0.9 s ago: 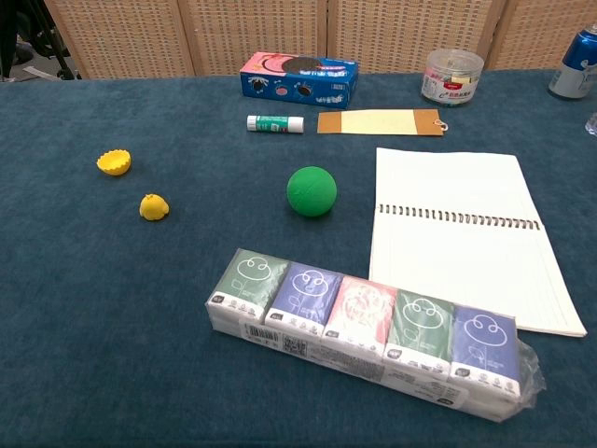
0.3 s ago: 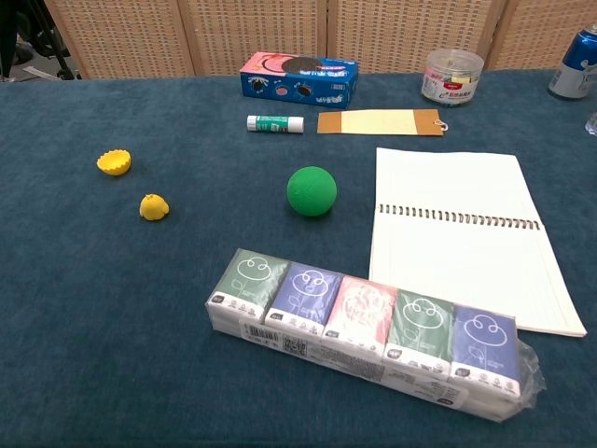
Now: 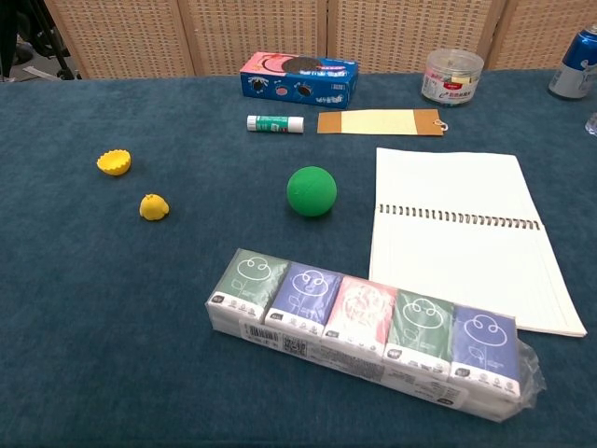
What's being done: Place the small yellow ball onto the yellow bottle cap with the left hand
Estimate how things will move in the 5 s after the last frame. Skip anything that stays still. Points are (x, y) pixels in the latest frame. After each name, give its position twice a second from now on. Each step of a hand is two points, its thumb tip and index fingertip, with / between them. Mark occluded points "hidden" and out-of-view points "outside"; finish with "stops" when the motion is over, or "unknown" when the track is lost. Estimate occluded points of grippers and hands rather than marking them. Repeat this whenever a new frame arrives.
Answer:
small yellow chick-shaped ball: (154, 207) (154, 207) (154, 207) (154, 207) (154, 207) (154, 207) (154, 207) (154, 207) (154, 207) (154, 208) (128, 185)
left robot hand: outside outside outside (80, 198)/(123, 126) (112, 212)/(144, 161) (124, 215)/(147, 177) (136, 217)/(155, 183) (144, 217)/(159, 186) (148, 217)/(159, 193) (147, 218)/(156, 196) (119, 195)/(129, 172)

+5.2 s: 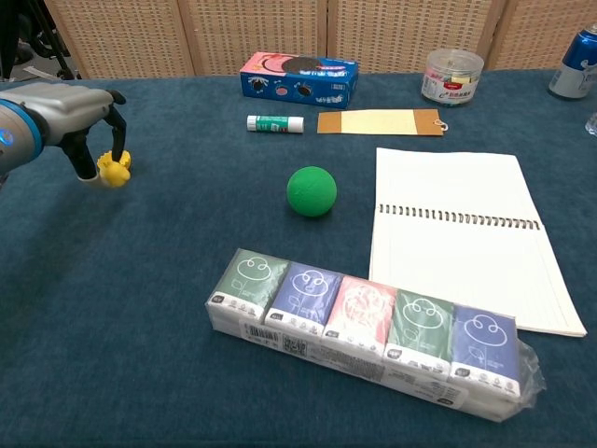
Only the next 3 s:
small yellow chick-shaped ball: (115, 174) (84, 152) (99, 146) (112, 147) (112, 153) (113, 158) (113, 159)
left robot hand: (105, 184)/(116, 160) (78, 162)/(84, 139) (93, 155)/(99, 134) (107, 156)/(112, 135) (106, 162)/(112, 141) (109, 155)/(119, 118) outside

